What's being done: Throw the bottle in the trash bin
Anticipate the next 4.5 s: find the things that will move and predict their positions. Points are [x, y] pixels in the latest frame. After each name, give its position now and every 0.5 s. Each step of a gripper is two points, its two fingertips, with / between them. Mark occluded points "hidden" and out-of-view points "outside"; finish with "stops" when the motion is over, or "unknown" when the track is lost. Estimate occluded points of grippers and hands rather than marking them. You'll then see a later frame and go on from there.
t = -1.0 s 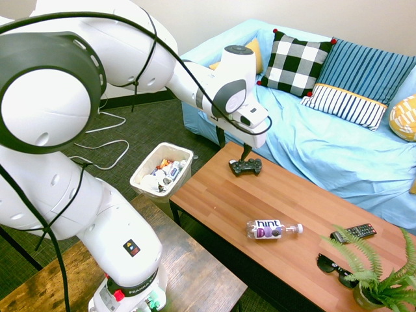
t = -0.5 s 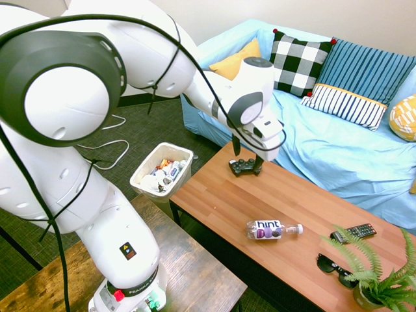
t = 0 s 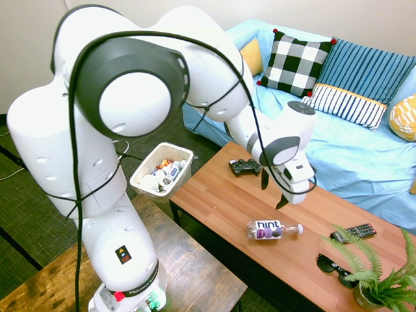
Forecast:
clear plastic Hint bottle: [274, 229] [274, 229] [274, 228] [274, 227] [270, 211] [241, 168] [196, 135] [169, 133] [163, 142] [160, 149]
robot gripper: [264, 189]/[277, 209] [265, 214]/[274, 234] [266, 217]/[274, 236] [267, 220]/[274, 236] [265, 204]/[270, 220] [238, 161]/[245, 176] [193, 129]/[202, 142] [165, 127]/[175, 139] [159, 137]/[169, 149] [155, 144]/[164, 155]

